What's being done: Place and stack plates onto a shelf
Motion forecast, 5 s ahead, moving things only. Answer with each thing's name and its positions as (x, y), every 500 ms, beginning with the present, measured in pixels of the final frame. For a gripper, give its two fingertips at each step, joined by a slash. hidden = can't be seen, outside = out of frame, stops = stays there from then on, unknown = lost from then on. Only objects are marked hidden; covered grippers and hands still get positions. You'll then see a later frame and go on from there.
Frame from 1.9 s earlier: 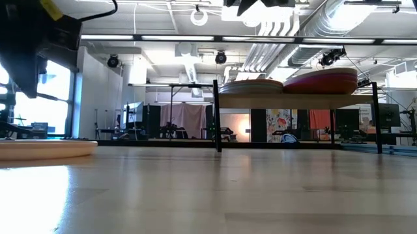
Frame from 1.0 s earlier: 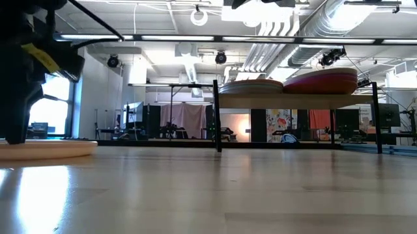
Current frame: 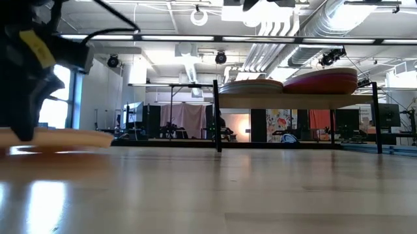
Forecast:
peach plate: (51, 139) (93, 102) (119, 80) (139, 63) (152, 52) (161, 48) (167, 46) (172, 47) (180, 48) (193, 50) (213, 55)
robot's left gripper: (26, 141)/(25, 141) (67, 100)/(67, 100) (80, 82)/(80, 82) (108, 66)/(108, 66) (119, 64)/(119, 64) (132, 60)/(132, 60) (137, 58)/(137, 58) (141, 60)/(141, 60) (149, 60)/(144, 66) (159, 32)/(156, 36) (160, 41)/(158, 46)
robot's right gripper: (238, 3)/(244, 10) (232, 11)/(238, 18) (214, 20)/(220, 26) (195, 28)/(201, 33) (195, 31)/(200, 36) (193, 32)/(199, 37) (196, 36)/(199, 38) (200, 39)/(200, 39) (205, 43)/(205, 43) (218, 46)/(218, 46) (237, 49)/(237, 49)

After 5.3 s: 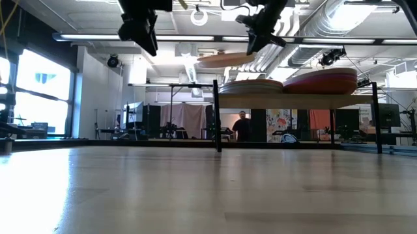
peach plate: (226, 60) (246, 66) (247, 70) (250, 77) stops
robot's left gripper: (157, 50)/(156, 55) (150, 61)/(150, 65) (146, 65)/(147, 69) stops
robot's right gripper: (247, 57)/(247, 57) (265, 66)/(265, 66) (264, 73)/(264, 73) (266, 80)/(266, 80) stops

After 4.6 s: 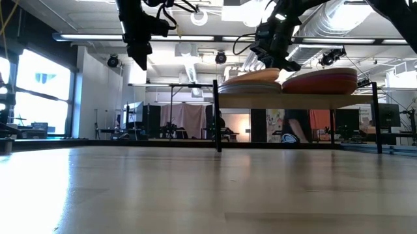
robot's left gripper: (145, 65)/(146, 70) (145, 65)/(146, 70) (145, 65)/(146, 70) (145, 65)/(146, 70) (146, 67)/(147, 71) (150, 67)/(149, 71) (156, 65)/(155, 69) (161, 63)/(163, 66) (143, 36)/(146, 35) (119, 37)/(124, 34) (121, 48)/(123, 44)
robot's right gripper: (268, 82)/(268, 82) (265, 86)/(265, 86) (266, 87)/(267, 88) (263, 81)/(269, 85) (267, 46)/(271, 51) (263, 28)/(265, 35) (270, 39)/(270, 48) (296, 45)/(294, 55) (324, 25)/(317, 36) (337, 28)/(328, 39) (333, 42)/(323, 54)

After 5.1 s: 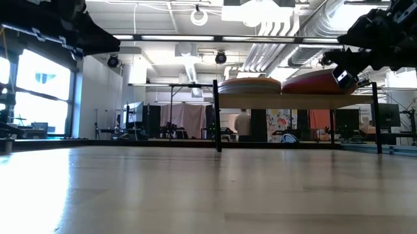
robot's left gripper: (121, 49)/(122, 44) (114, 56)/(111, 50) (113, 69)/(109, 65) stops
robot's right gripper: (337, 41)/(326, 54) (340, 54)/(329, 67) (345, 63)/(333, 74) (345, 62)/(333, 74) (345, 62)/(333, 74) (355, 45)/(340, 57) stops

